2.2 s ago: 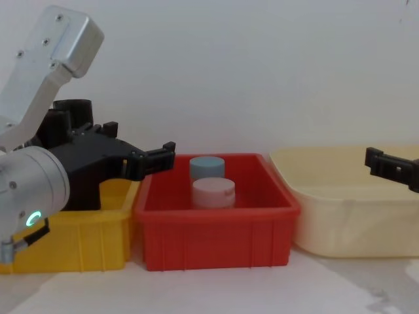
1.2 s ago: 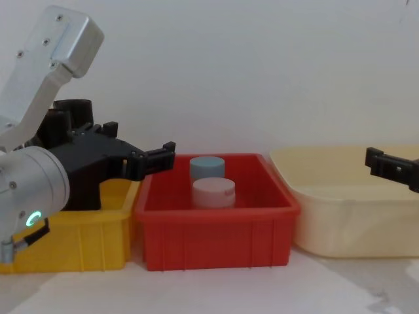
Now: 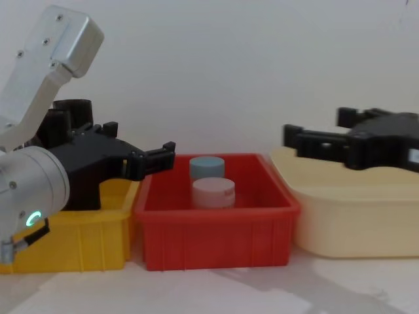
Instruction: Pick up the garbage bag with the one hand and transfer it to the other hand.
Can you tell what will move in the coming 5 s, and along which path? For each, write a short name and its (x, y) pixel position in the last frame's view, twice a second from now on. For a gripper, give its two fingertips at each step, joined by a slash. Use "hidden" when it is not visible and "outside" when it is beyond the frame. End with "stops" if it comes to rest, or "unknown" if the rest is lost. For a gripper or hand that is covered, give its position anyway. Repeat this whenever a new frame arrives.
pink toothpick jar: (213, 212) (213, 212) (213, 212) (213, 212) (214, 212) (215, 211) (225, 194) (264, 123) (306, 121) (357, 181) (374, 195)
right gripper: (288, 137)/(342, 118) (209, 158)/(259, 134) (195, 176)/(240, 148) (197, 189)/(238, 158) (199, 199)/(235, 168) (201, 197)/(229, 172) (211, 177)/(239, 155) (251, 100)/(281, 83) (291, 100)/(321, 81) (303, 131)/(338, 105) (306, 144)/(343, 115)

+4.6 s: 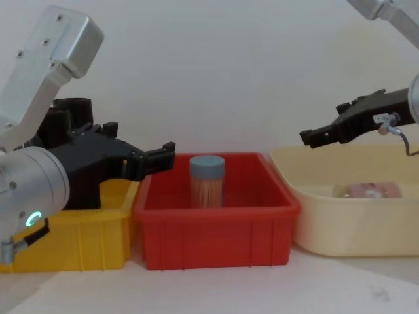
pink toothpick jar: (368, 195) (375, 195) (380, 194) stops
left gripper: (112, 130)/(170, 154) (116, 127)/(174, 151) (112, 131)/(172, 153) (87, 144)/(153, 161) (36, 162)/(111, 174) (22, 165)/(83, 178) (8, 169)/(56, 182) (7, 164)/(50, 177) (25, 147)/(78, 159) (38, 147)/(76, 156) (46, 144)/(76, 154)
right gripper: (304, 138)/(340, 111) (306, 146)/(343, 116) (308, 151)/(345, 120) stops

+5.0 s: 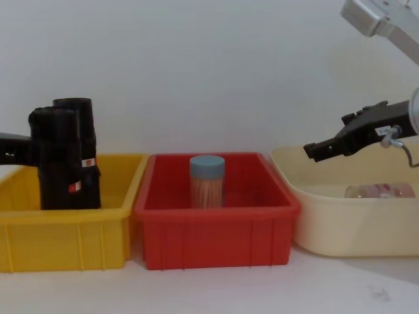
black garbage bag roll: (60, 175) (76, 116) (122, 100) (169, 83) (199, 74) (206, 75) (208, 75) (207, 76) (206, 76) (199, 77) (192, 80)
left gripper: (46, 144)/(76, 154) (52, 86)/(84, 93) (99, 65)/(130, 74) (145, 44)/(176, 54) (176, 32)/(207, 43) (183, 33)/(214, 45) (185, 34)/(216, 45) (185, 33)/(216, 45) (185, 33)/(217, 45) (183, 30)/(219, 46) (181, 30)/(223, 45)
right gripper: (308, 151)/(346, 121) (308, 151)/(346, 121) (307, 149)/(345, 119) (306, 147)/(344, 117) (299, 136)/(338, 110) (280, 117)/(320, 100) (249, 118)/(289, 101) (218, 112)/(257, 97) (187, 107)/(224, 92) (173, 104)/(202, 92) (172, 104)/(196, 93)

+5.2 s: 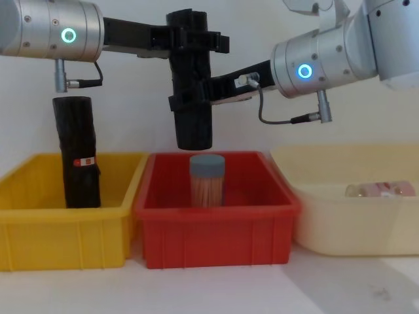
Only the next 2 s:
black garbage bag roll: (191, 80) (224, 80) (285, 89) (348, 154) (369, 178)
right gripper: (172, 103)/(195, 93) (207, 101)/(229, 92) (268, 108)/(290, 98) (336, 122)/(360, 106) (371, 130)/(402, 111)

